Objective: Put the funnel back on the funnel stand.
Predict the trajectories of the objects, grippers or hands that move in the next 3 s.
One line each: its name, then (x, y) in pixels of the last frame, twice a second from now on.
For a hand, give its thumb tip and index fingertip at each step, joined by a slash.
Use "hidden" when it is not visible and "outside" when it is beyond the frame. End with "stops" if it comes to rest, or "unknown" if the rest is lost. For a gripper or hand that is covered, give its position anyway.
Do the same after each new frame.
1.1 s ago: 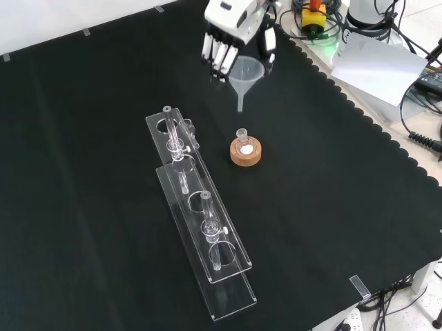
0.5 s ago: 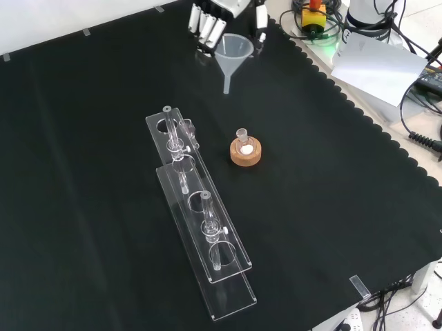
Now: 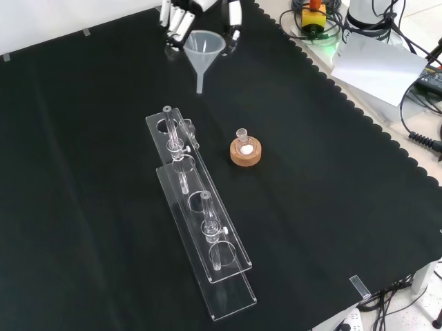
translucent plastic funnel: (203, 53) (183, 61) (173, 86) (170, 96) (168, 101) (164, 107) (163, 116)
five-fingered robot hand: (227, 53)/(173, 57) (207, 63)/(152, 66) (198, 86)/(143, 95) (194, 97)/(140, 106) (191, 101)/(137, 112) (189, 103)/(131, 115) (194, 99)/(129, 112)

